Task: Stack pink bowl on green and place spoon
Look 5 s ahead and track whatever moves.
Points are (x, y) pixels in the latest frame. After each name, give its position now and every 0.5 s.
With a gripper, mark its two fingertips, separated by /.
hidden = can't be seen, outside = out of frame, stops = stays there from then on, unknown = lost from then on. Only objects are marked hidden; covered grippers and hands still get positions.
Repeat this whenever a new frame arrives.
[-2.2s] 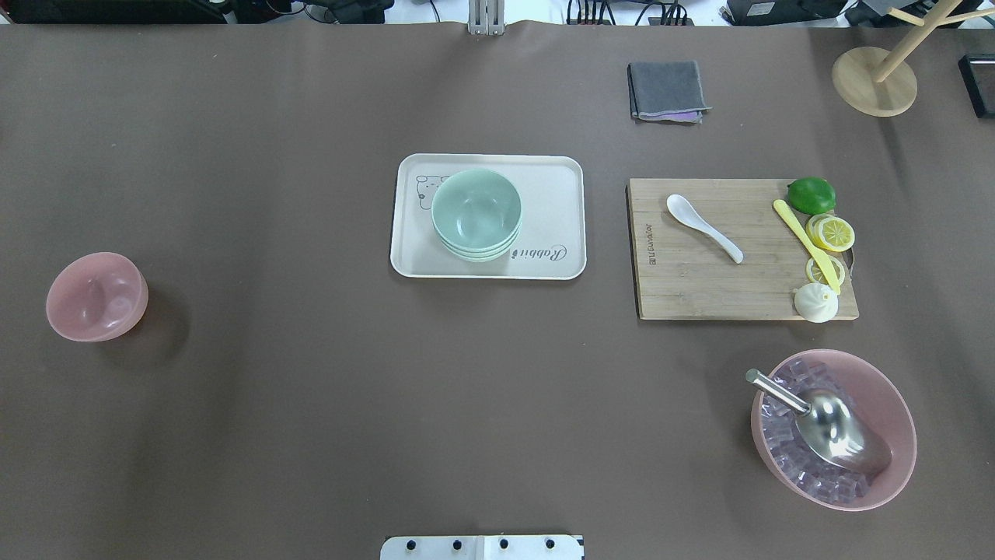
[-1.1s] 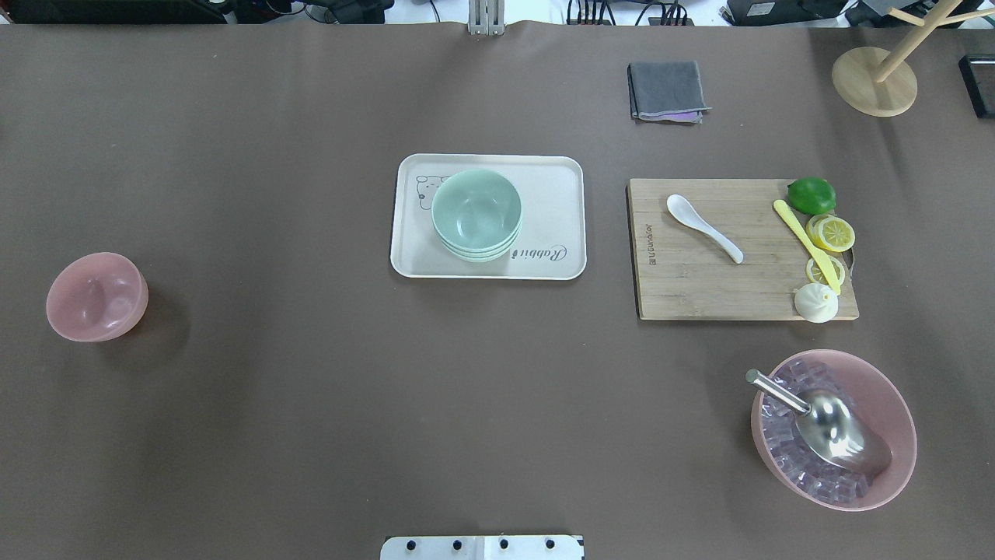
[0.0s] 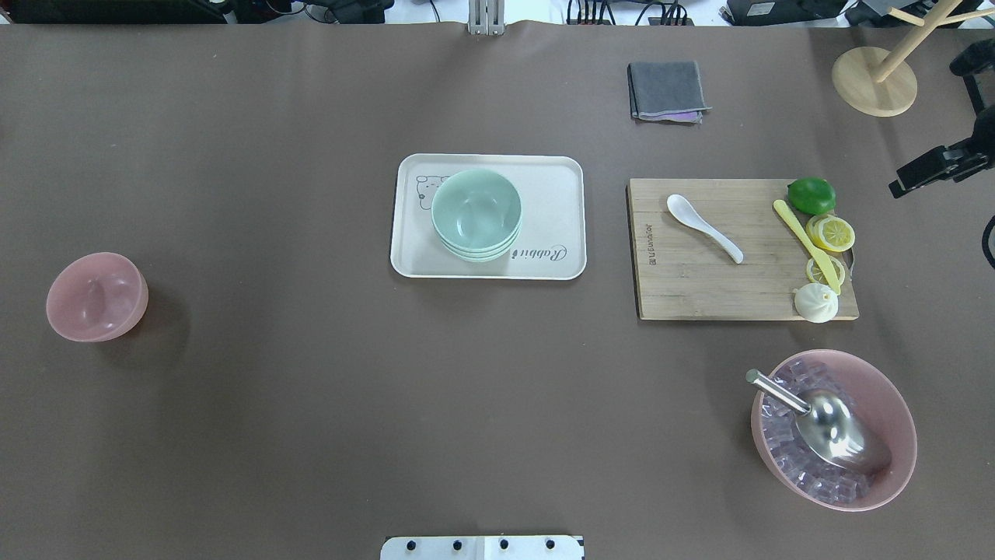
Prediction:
small pink bowl: (96, 297) (96, 297) (96, 297) (96, 297) (96, 297) (99, 294) (103, 290) (107, 286) (151, 251) (210, 203) (296, 192)
robot's left gripper: outside outside/(14, 241) (8, 244)/(50, 259) (45, 254)/(75, 264) (57, 261)/(72, 266) (63, 267)/(77, 272) (66, 271)/(79, 276) (75, 273)/(76, 273) (96, 262)/(98, 262) (157, 205)/(159, 205) (287, 184)/(289, 184)
robot's right gripper: (895, 191)/(950, 176) (833, 219)/(887, 204) (814, 226)/(868, 212) stops

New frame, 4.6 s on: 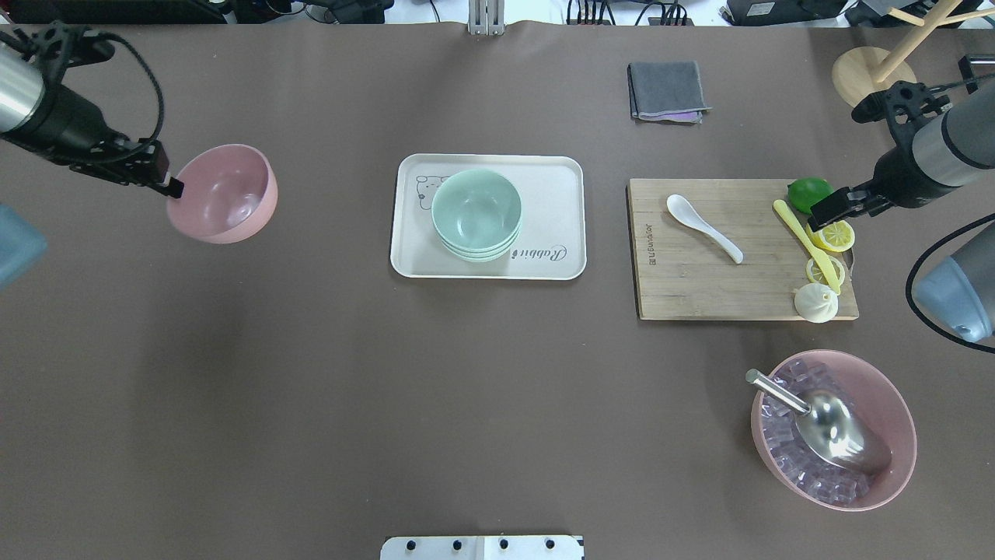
small pink bowl: (222, 193) (314, 192) (406, 191) (472, 191) (475, 197) (478, 203) stops
robot's left gripper: (179, 192)/(181, 192) (316, 189)/(318, 189) (414, 193)/(416, 193) (426, 197)/(428, 197) (431, 209)/(433, 209) (434, 212)/(435, 212) (437, 211)/(440, 210) (419, 203)/(457, 198) (386, 180)/(442, 169) (217, 149)/(270, 139) outside/(26, 174)
robot's right gripper: (812, 225)/(865, 211) (809, 223)/(862, 209) (808, 223)/(862, 208) (808, 222)/(861, 208) (808, 222)/(861, 208) (808, 223)/(862, 208) (808, 222)/(861, 208) (807, 222)/(861, 208) (797, 220)/(850, 205) (755, 214)/(806, 194) (713, 225)/(758, 197)

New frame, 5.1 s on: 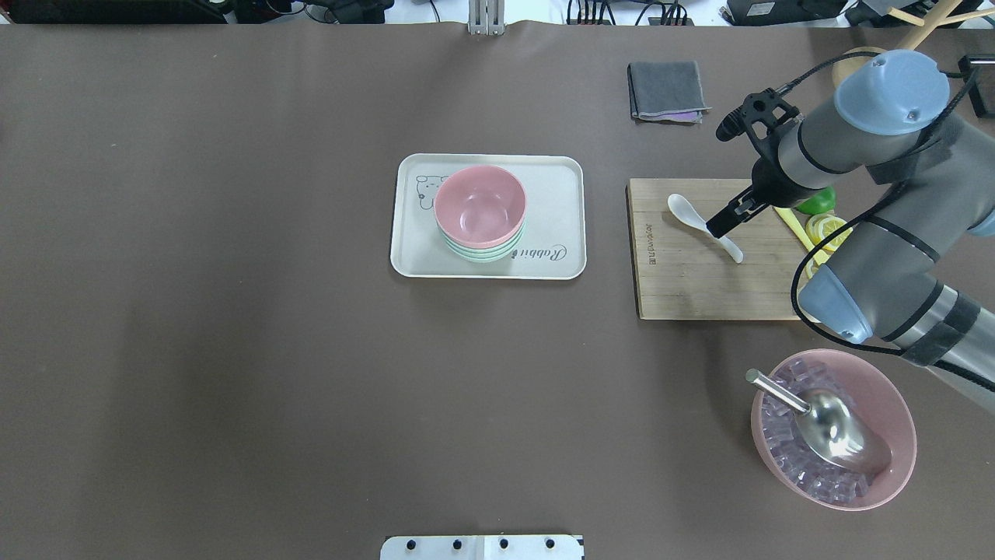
white ceramic spoon: (701, 226) (701, 226) (701, 226) (700, 221) (696, 209) (668, 179) (608, 150) hidden hidden hidden hidden
robot's right gripper: (712, 231)/(755, 200) (714, 254)/(749, 222) (715, 257)/(735, 237) (717, 247)/(724, 240) (715, 239)/(722, 232) (683, 212)/(692, 207) (618, 182)/(629, 179) (523, 189)/(535, 186) (471, 223)/(483, 221) (483, 234)/(495, 231) (477, 233)/(510, 224)

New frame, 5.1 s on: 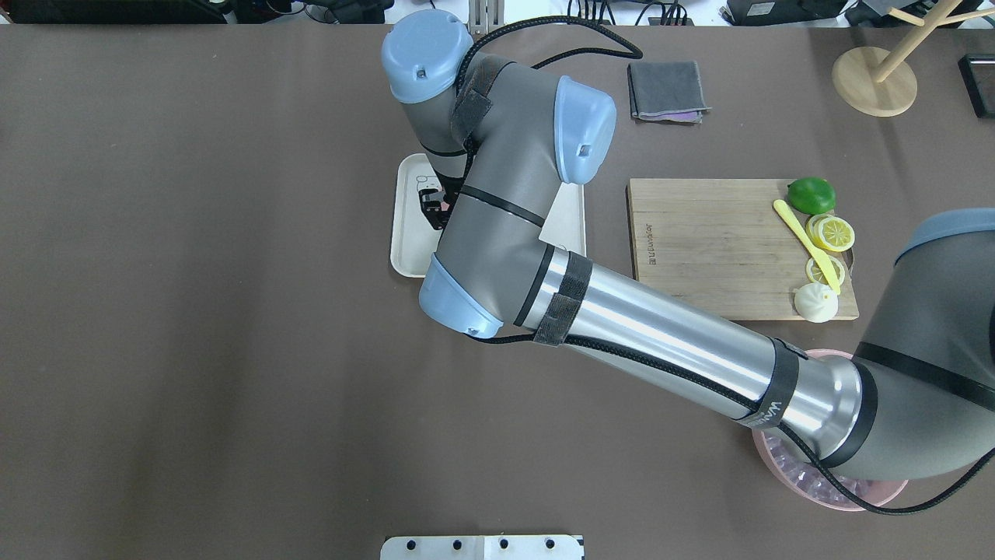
robot's right gripper: (467, 231)/(518, 218) (518, 163)/(580, 152) (704, 90)/(766, 79) (924, 84)/(986, 67) outside outside outside outside outside stops

